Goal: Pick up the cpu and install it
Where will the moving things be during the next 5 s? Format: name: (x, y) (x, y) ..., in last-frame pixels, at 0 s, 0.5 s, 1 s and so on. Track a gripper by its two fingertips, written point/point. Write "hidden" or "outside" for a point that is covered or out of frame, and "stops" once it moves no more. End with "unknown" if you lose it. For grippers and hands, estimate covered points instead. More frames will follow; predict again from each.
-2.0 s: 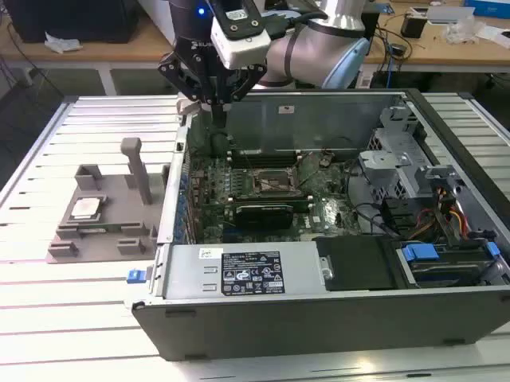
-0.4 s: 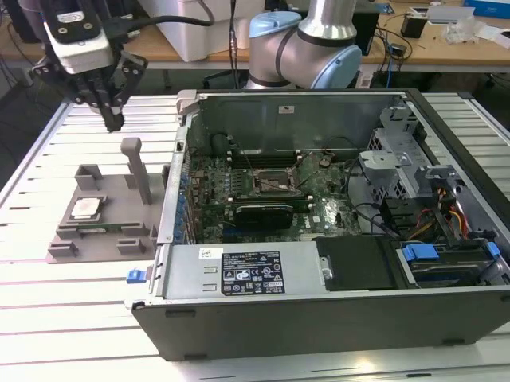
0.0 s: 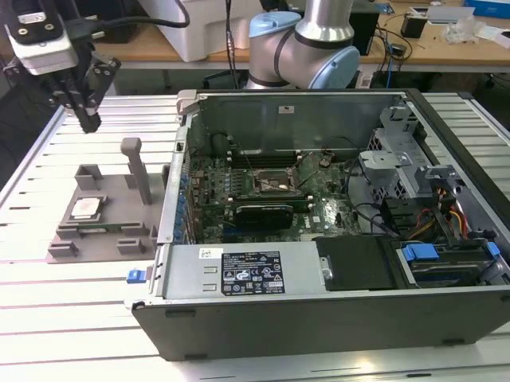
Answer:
gripper: (97, 128)/(97, 128) (80, 129)/(80, 129) (57, 130)/(57, 130) (44, 130)/(44, 130) (39, 130)/(38, 130) (39, 130)/(38, 130) (49, 130)/(27, 130) (57, 128)/(16, 128) (61, 133)/(20, 133) (67, 140)/(28, 139) (73, 146)/(34, 146)

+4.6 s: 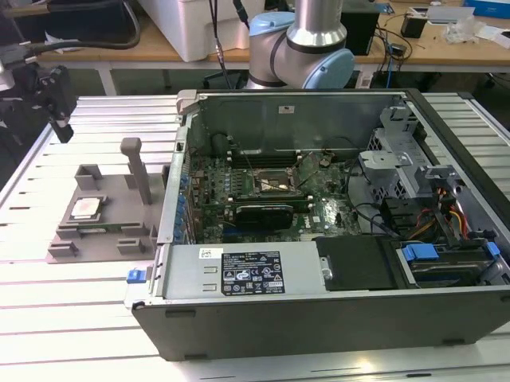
gripper: (68, 140)/(29, 140) (74, 147)/(35, 147) (77, 152)/(39, 152) (78, 155)/(39, 157) (81, 156)/(43, 157) (77, 160)/(41, 162) (76, 166)/(40, 167) (78, 171)/(42, 173) (81, 178)/(46, 180) (84, 185)/(50, 187) (87, 190)/(53, 192)

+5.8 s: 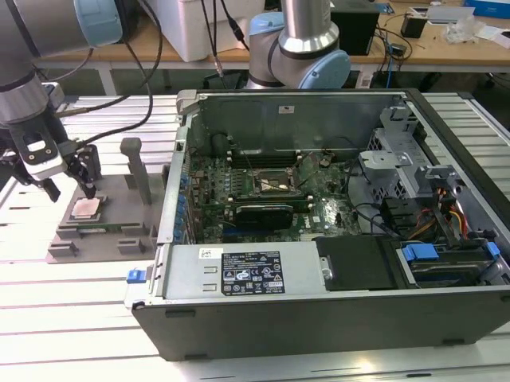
silver square CPU: (85, 207) (85, 207) (85, 207) (85, 207) (85, 207) (84, 206) (84, 205) (82, 203) (77, 193) (70, 180) (63, 167)
gripper: (91, 197)/(59, 199) (95, 201)/(63, 203) (98, 204)/(66, 207) (101, 206)/(69, 209) (101, 207)/(70, 209) (100, 207)/(71, 210) (99, 208)/(73, 210) (95, 201)/(70, 203) (91, 189)/(64, 191) (85, 175)/(57, 178) (78, 161)/(49, 163)

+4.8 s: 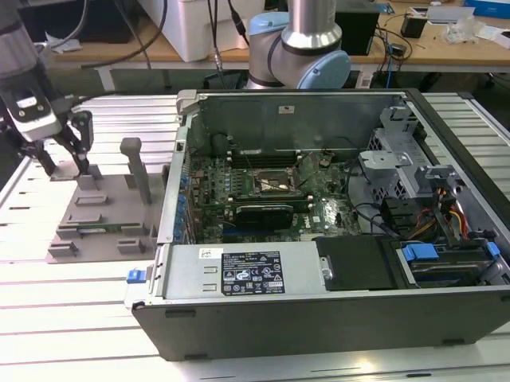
silver square CPU: (65, 171) (57, 156) (47, 138) (38, 123) (34, 115) (40, 114) (59, 114) (86, 114) (113, 114) (138, 116) (162, 121)
gripper: (81, 166)/(52, 168) (74, 151)/(44, 153) (67, 137)/(35, 139) (59, 121)/(26, 123) (55, 113)/(22, 115) (60, 113)/(27, 115) (81, 113)/(48, 115) (113, 113)/(81, 115) (136, 113)/(104, 115) (158, 116)/(127, 117) (183, 122)/(153, 124)

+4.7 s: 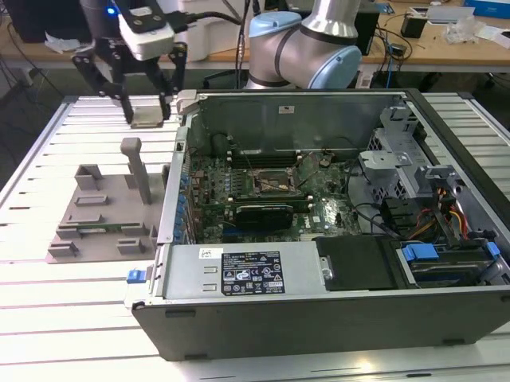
silver square CPU: (147, 117) (171, 123) (196, 130) (233, 140) (253, 146) (272, 150) (279, 152) stops
gripper: (170, 118)/(139, 120) (192, 124)/(162, 126) (219, 132)/(191, 134) (246, 140)/(219, 141) (267, 146)/(240, 147) (287, 151)/(262, 153) (290, 150)/(265, 152) stops

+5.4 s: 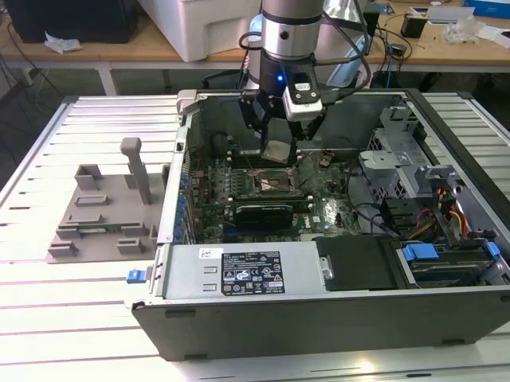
silver square CPU: (277, 152) (276, 152) (276, 152) (275, 153) (275, 153) (274, 153) (274, 154) (273, 154) (273, 154) (274, 159) (274, 163)
gripper: (290, 154)/(266, 149) (290, 155)/(266, 149) (289, 156)/(266, 149) (289, 157)/(267, 148) (288, 159)/(268, 148) (287, 159)/(268, 147) (285, 160)/(269, 147) (283, 161)/(270, 147) (281, 162)/(272, 147) (279, 167)/(272, 151) (277, 174)/(274, 158)

